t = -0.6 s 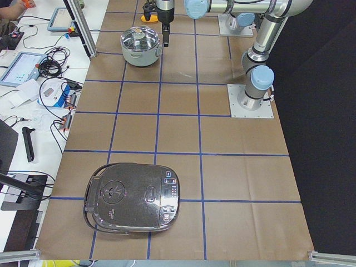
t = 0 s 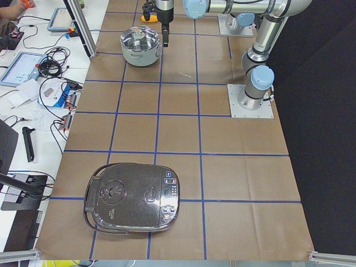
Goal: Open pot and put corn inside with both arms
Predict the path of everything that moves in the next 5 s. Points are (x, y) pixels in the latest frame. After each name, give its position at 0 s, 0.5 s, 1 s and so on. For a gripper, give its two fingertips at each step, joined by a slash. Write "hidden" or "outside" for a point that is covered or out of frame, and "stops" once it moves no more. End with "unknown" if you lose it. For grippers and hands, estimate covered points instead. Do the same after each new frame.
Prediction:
glass pot lid: (140, 38) (140, 38) (140, 38) (140, 38) (140, 38) (140, 38) (138, 37) (134, 38) (135, 64) (136, 85) (138, 96)
yellow corn cob: (150, 18) (150, 18) (150, 18) (150, 18) (150, 18) hidden hidden hidden hidden hidden (141, 41)
left gripper: (165, 47)/(165, 43) (155, 40)/(155, 36) (144, 33)/(144, 30) (139, 32)/(139, 28) (139, 35)/(139, 31) (139, 36)/(139, 33) (137, 35)/(137, 32) (134, 34)/(134, 31) (134, 61)/(134, 58) (135, 84)/(135, 80) (138, 91)/(138, 87)
right gripper: outside outside outside outside (150, 18)/(150, 13) (150, 16)/(150, 12) (150, 13)/(150, 10) (148, 9)/(148, 6) (144, 23)/(144, 20) (141, 35)/(141, 32) (140, 41)/(140, 37)

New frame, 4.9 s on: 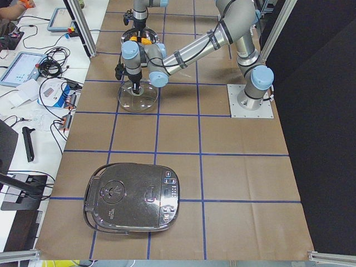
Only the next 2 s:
left gripper: (137, 93)/(137, 90) (143, 80)/(143, 76) (150, 67)/(150, 63) (158, 52)/(158, 47) (161, 48)/(161, 44)
right gripper: (140, 42)/(140, 38) (141, 37)/(141, 34) (142, 33)/(142, 29) outside outside

